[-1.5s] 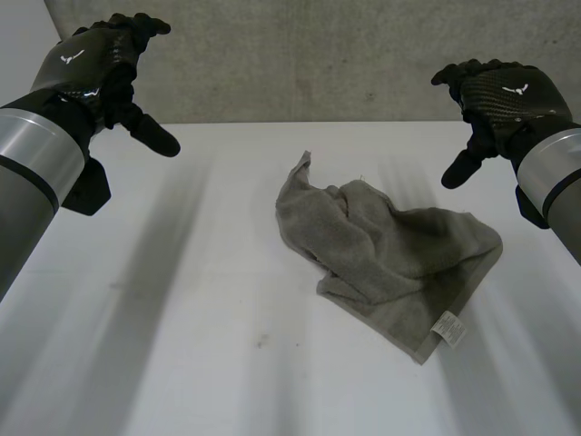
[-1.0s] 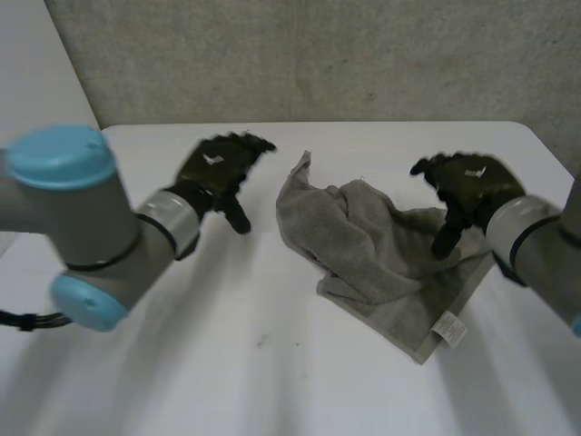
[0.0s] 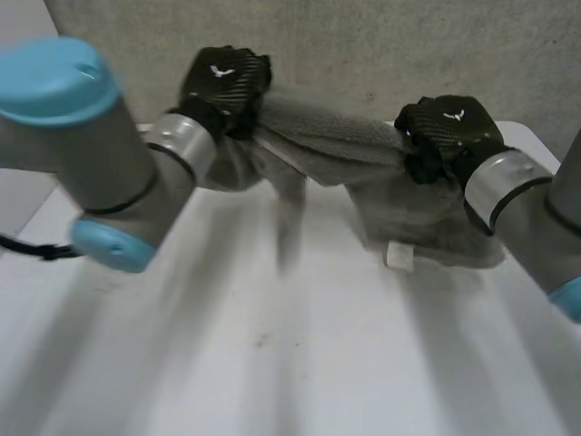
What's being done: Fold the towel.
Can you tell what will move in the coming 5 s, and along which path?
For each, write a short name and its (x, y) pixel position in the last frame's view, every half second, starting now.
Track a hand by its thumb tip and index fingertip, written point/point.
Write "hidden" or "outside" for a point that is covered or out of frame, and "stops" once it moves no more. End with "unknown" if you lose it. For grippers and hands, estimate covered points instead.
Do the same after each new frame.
grey towel: (350, 177) (340, 227) (331, 277) (331, 277) (331, 277) (331, 277) (330, 275) (334, 273) (345, 261) (351, 224) (356, 187)
left robot hand: (247, 134)/(265, 95) (231, 189)/(255, 130) (216, 243)/(244, 164) (182, 277)/(206, 203) (180, 281)/(202, 207) (181, 284)/(203, 211) (180, 286)/(203, 213) (185, 285)/(207, 215) (190, 247)/(211, 190) (185, 169)/(203, 128) (179, 90)/(196, 66)
right robot hand: (414, 174)/(399, 132) (407, 210)/(381, 152) (400, 245)/(363, 173) (380, 359)/(340, 291) (374, 353)/(340, 306) (370, 369)/(339, 319) (390, 321)/(366, 283) (459, 266)/(438, 237) (511, 220)/(491, 193) (511, 144)/(493, 120) (510, 68)/(494, 47)

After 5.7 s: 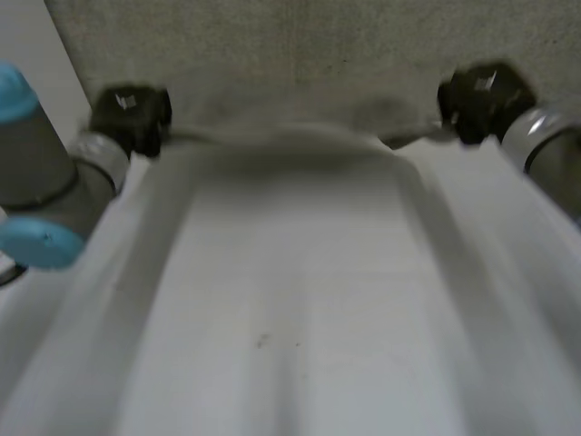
grey towel: (300, 114) (292, 208) (292, 210) (292, 207) (296, 210) (301, 217) (306, 224) (317, 246) (318, 242) (314, 234) (313, 236)
left robot hand: (154, 153)/(166, 130) (171, 245)/(185, 220) (172, 243)/(187, 217) (169, 238)/(184, 214) (163, 250)/(181, 225) (156, 274)/(178, 245) (148, 298)/(175, 265) (134, 307)/(167, 272) (151, 252)/(179, 222) (172, 227)/(202, 182) (177, 260)/(214, 192)
right robot hand: (466, 139)/(447, 120) (440, 253)/(422, 235) (434, 272)/(415, 244) (438, 267)/(422, 243) (456, 264)/(440, 243) (479, 265)/(461, 246) (503, 266)/(483, 249) (535, 266)/(511, 253) (505, 214)/(486, 196) (469, 196)/(450, 151) (474, 244)/(452, 201)

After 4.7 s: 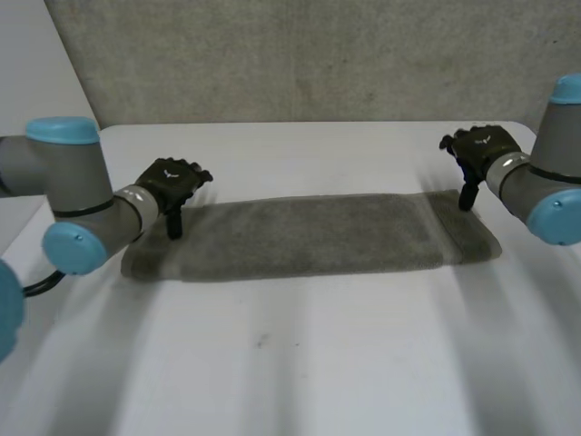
grey towel: (313, 236) (313, 236) (316, 235) (331, 242) (340, 248) (329, 251) (306, 255) (302, 255) (301, 255) (300, 255) (326, 191)
left robot hand: (175, 235)/(211, 178) (178, 277)/(217, 201) (182, 276)/(214, 198) (180, 277)/(212, 197) (182, 273)/(214, 192) (187, 266)/(220, 184) (190, 245)/(217, 158) (257, 272)/(273, 195) (249, 226)/(262, 136) (153, 173)/(155, 51) (164, 166)/(167, 44)
right robot hand: (465, 207)/(442, 146) (479, 268)/(459, 237) (499, 254)/(482, 232) (383, 248)/(360, 219) (363, 265)/(335, 222) (405, 264)/(378, 217) (325, 258)/(289, 210) (342, 272)/(313, 202) (361, 201)/(334, 116) (452, 180)/(441, 77) (453, 176)/(442, 74)
human hand: outside outside outside outside outside outside outside outside outside (383, 209)/(369, 203) (357, 159)/(352, 147)

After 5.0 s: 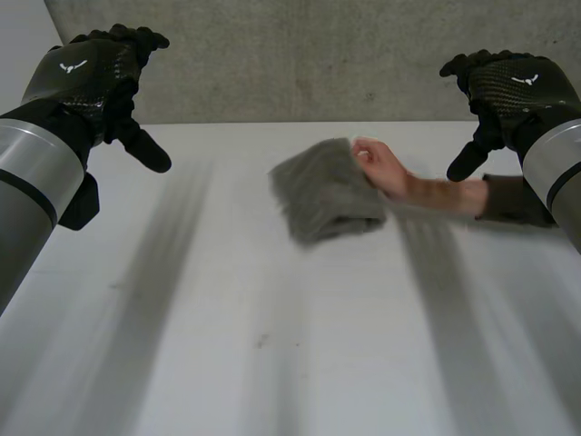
grey towel: (326, 191) (320, 255) (302, 270) (302, 270) (302, 270) (305, 268) (310, 266) (323, 260) (326, 235) (308, 193) (286, 233)
left robot hand: (164, 166)/(167, 44) (178, 172)/(186, 53) (182, 174)/(189, 58) (188, 235)/(200, 139) (195, 295)/(212, 220) (207, 325)/(227, 256) (222, 333)/(244, 263) (236, 314)/(250, 251) (234, 240)/(240, 201) (216, 193)/(227, 168) (209, 313)/(231, 277)
right robot hand: (453, 176)/(442, 74) (447, 184)/(434, 82) (443, 190)/(428, 89) (416, 265)/(387, 180) (389, 340)/(345, 271) (372, 343)/(330, 289) (362, 297)/(332, 259) (376, 246)/(355, 219) (392, 183)/(373, 161) (397, 152)/(377, 136) (417, 272)/(394, 260)
human hand: (357, 159)/(352, 147) (366, 309)/(372, 323) outside outside outside outside outside outside outside outside outside

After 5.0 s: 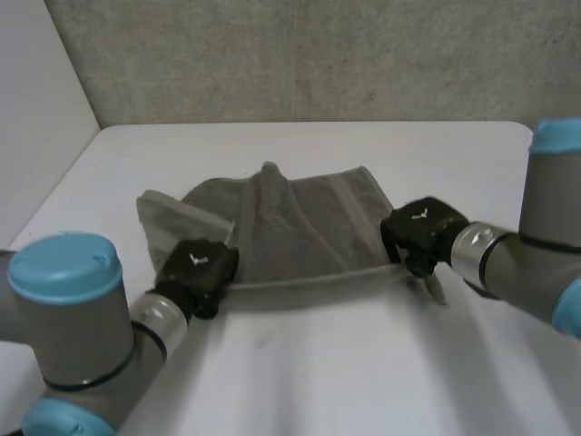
grey towel: (286, 233) (288, 237) (284, 235) (281, 230) (327, 186) (310, 168) (286, 211) (292, 247) stops
left robot hand: (209, 313)/(231, 277) (219, 277)/(241, 245) (213, 260)/(233, 231) (210, 264)/(230, 235) (158, 112)/(186, 84) (193, 77)/(211, 52) (205, 246)/(221, 220) (259, 347)/(290, 263) (192, 252)/(226, 200) (176, 262)/(214, 223) (177, 252)/(214, 214)
right robot hand: (417, 272)/(394, 260) (383, 304)/(357, 245) (399, 295)/(378, 249) (432, 254)/(413, 232) (492, 102)/(461, 84) (451, 53)/(432, 25) (422, 218)/(402, 200) (449, 278)/(428, 261) (458, 287)/(438, 271) (456, 294)/(436, 278) (455, 299)/(435, 284)

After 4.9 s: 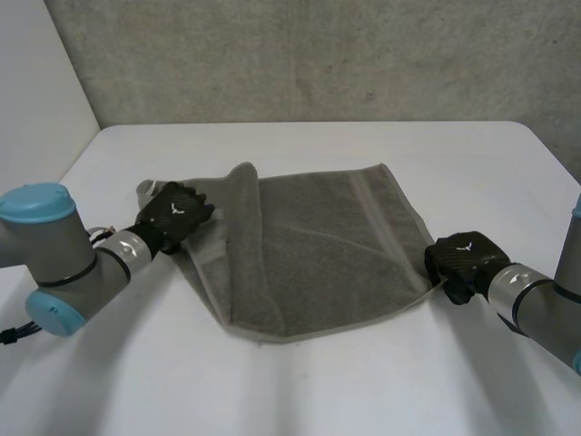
grey towel: (292, 247) (292, 247) (294, 247) (296, 248) (297, 248) (297, 248) (300, 247) (294, 253) (294, 211) (283, 188) (285, 198)
left robot hand: (175, 250)/(212, 212) (185, 261)/(225, 222) (181, 263)/(224, 219) (177, 265)/(222, 217) (182, 261)/(223, 218) (191, 251)/(230, 215) (188, 227)/(225, 193) (126, 251)/(155, 231) (111, 179)/(130, 165) (120, 213)/(138, 193) (126, 224)/(143, 199)
right robot hand: (455, 298)/(435, 282) (456, 302)/(435, 288) (460, 294)/(439, 280) (463, 286)/(442, 272) (463, 290)/(442, 275) (461, 298)/(439, 284) (462, 292)/(441, 277) (503, 225)/(480, 215) (495, 122)/(475, 107) (468, 174)/(447, 164) (450, 246)/(424, 210)

